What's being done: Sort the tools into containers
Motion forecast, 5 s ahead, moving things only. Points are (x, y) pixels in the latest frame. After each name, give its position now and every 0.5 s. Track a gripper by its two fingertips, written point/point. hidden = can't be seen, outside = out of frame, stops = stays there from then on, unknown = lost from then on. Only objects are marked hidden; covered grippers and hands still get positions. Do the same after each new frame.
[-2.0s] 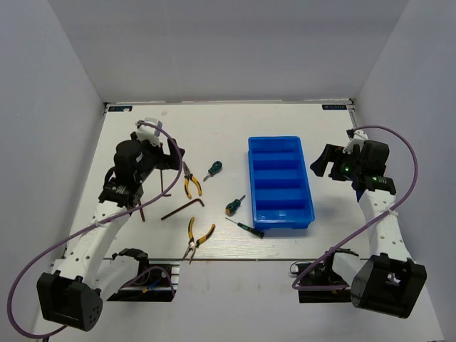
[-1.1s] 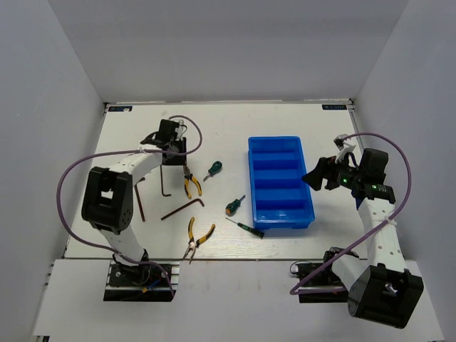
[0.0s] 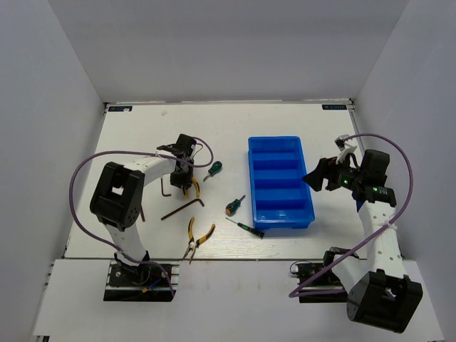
yellow-handled needle-nose pliers: (190, 182) (212, 158) (248, 118) hidden (279, 125) hidden (274, 155) stops
yellow and black pliers: (197, 239) (197, 239) (197, 239) (197, 239) (197, 239) (197, 239) (197, 239) (197, 239) (197, 239) (198, 240) (209, 217)
robot's left gripper: (181, 187)/(187, 188) (183, 182)/(185, 182) (236, 117)/(237, 118) (266, 132)/(266, 133) (265, 134)/(266, 136) (265, 133)/(270, 140) (228, 159)/(235, 161) (184, 216)/(190, 215) (187, 218)/(196, 216) (189, 224)/(195, 224) (194, 218)/(195, 218)
robot's right gripper: (303, 177)/(318, 172) (305, 176)/(319, 172) (312, 174)/(312, 174) (316, 173)/(316, 173) (317, 173)/(317, 173) (319, 173)/(319, 173) (314, 175)/(314, 175) (308, 178)/(314, 176) stops

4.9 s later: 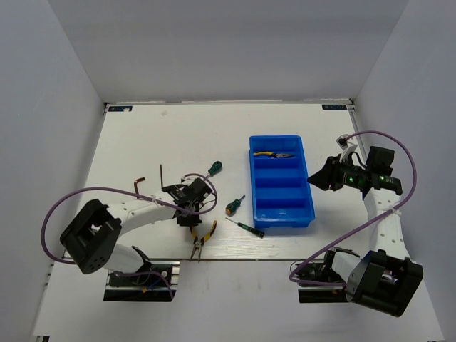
yellow and black pliers: (200, 238) (239, 151) (270, 138) (279, 145) (278, 150) stops
robot's left gripper: (191, 225)/(193, 224) (227, 134)/(228, 134) (267, 118)/(269, 118) (273, 125)/(274, 126) (266, 124)/(281, 131) (222, 133)/(238, 140) (210, 163)/(221, 169) (214, 169)/(219, 172) (231, 150)/(236, 154) (265, 159)/(268, 163) (276, 159)/(279, 163)

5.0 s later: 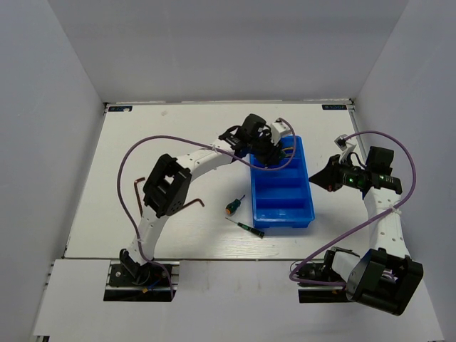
stubby green screwdriver with orange cap: (234, 206) (234, 206) (234, 206) (234, 206) hidden hidden hidden hidden hidden (263, 168) (261, 169)
robot's left gripper: (276, 159)/(279, 163) (273, 160)/(281, 169) (227, 133)/(237, 138) (162, 164)/(172, 164) (149, 157)/(162, 156) (149, 157)/(161, 156) (152, 156)/(160, 155) (181, 166)/(188, 170) (184, 174)/(194, 179) (184, 177)/(195, 182) (187, 178)/(194, 182)
robot's right gripper: (310, 178)/(310, 178) (305, 181)/(311, 178) (282, 192)/(285, 184) (246, 203)/(238, 191) (237, 214)/(228, 204) (232, 210)/(226, 203) (206, 181)/(203, 171) (266, 164)/(266, 154) (276, 175)/(275, 166) (274, 173)/(273, 164) (274, 174)/(273, 160)

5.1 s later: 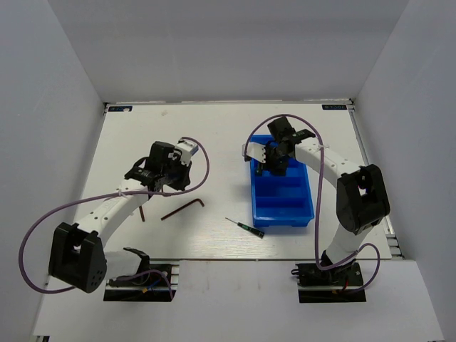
large brown hex key: (184, 207) (184, 207) (184, 207) (186, 207) (246, 161) hidden hidden (279, 194) stops
thin dark hex key: (163, 182) (163, 182) (163, 182) (163, 182) (163, 182) hidden hidden (163, 182) (163, 182) (164, 182) (175, 177)
robot's left gripper: (190, 182)/(190, 182) (189, 197)/(196, 201) (186, 203)/(190, 205) (189, 203)/(189, 203) (248, 152)/(248, 152) (286, 178)/(286, 178) (283, 174)/(288, 184) (244, 156)/(245, 156) (157, 176)/(168, 173) (160, 179)/(166, 177) (172, 176)/(172, 176)
robot's right gripper: (273, 169)/(273, 163) (271, 172)/(275, 159) (276, 183)/(281, 172) (282, 174)/(283, 173) (305, 163)/(305, 163) (330, 154)/(330, 154) (331, 155)/(331, 155) (321, 156)/(321, 156) (310, 160)/(312, 160) (311, 160)/(313, 160) (303, 163)/(320, 158)

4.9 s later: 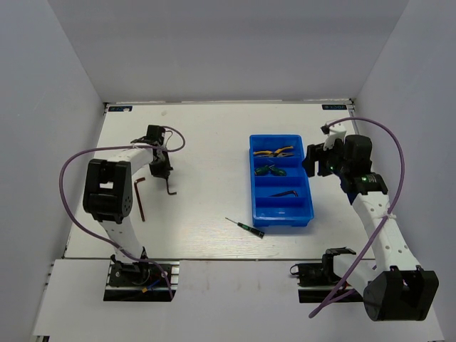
thin dark hex key: (167, 180) (238, 149) (277, 163) (276, 180) (275, 193) stops
reddish-brown hex key: (139, 198) (139, 198) hidden (139, 198) (139, 198) (139, 198) (139, 198) (144, 196) (172, 183) (244, 150) (279, 172)
robot's left gripper: (167, 177)/(167, 177) (241, 144)/(241, 144) (287, 166)/(287, 166) (280, 173)/(280, 174) (275, 171)/(275, 171) (152, 171)/(171, 164) (129, 197)/(140, 192) (139, 191)/(141, 190) (166, 181)/(168, 180) (249, 139)/(250, 139) (289, 169)/(289, 170)
robot's right gripper: (303, 162)/(321, 157) (315, 162)/(315, 162) (330, 158)/(330, 158) (331, 158)/(331, 158) (326, 158)/(334, 157) (291, 175)/(293, 174) (288, 176)/(290, 175) (288, 176)/(290, 175) (285, 177)/(293, 173) (305, 166)/(305, 166) (322, 160)/(322, 160)

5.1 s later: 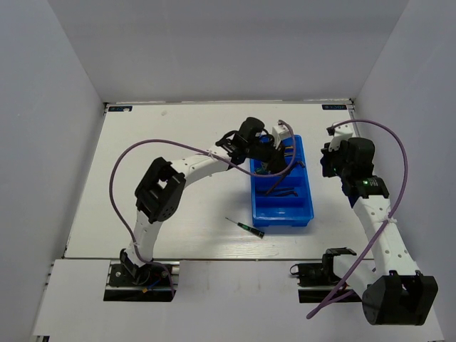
reddish-brown hex key: (284, 176) (280, 182) (278, 189) hidden hidden hidden hidden hidden (278, 189) (278, 189) hidden
slim black and green precision screwdriver: (247, 229) (247, 229) (247, 229) (247, 229) (247, 229) (247, 229) (247, 229) (246, 229) (232, 224) (280, 196) (284, 204)
robot's left gripper: (289, 171)/(290, 172) (282, 171)/(284, 175) (279, 159)/(279, 159) (168, 173)/(191, 174) (142, 178)/(167, 174) (139, 178)/(163, 173) stops
robot's right gripper: (322, 160)/(322, 160) (321, 161)/(321, 161) (291, 180)/(291, 180) (235, 213)/(235, 205) (234, 222)/(235, 214) (241, 226)/(242, 218) (244, 231)/(246, 223) (245, 231)/(245, 231) (228, 225)/(228, 224) (276, 196)/(276, 194) (280, 206)/(280, 204)

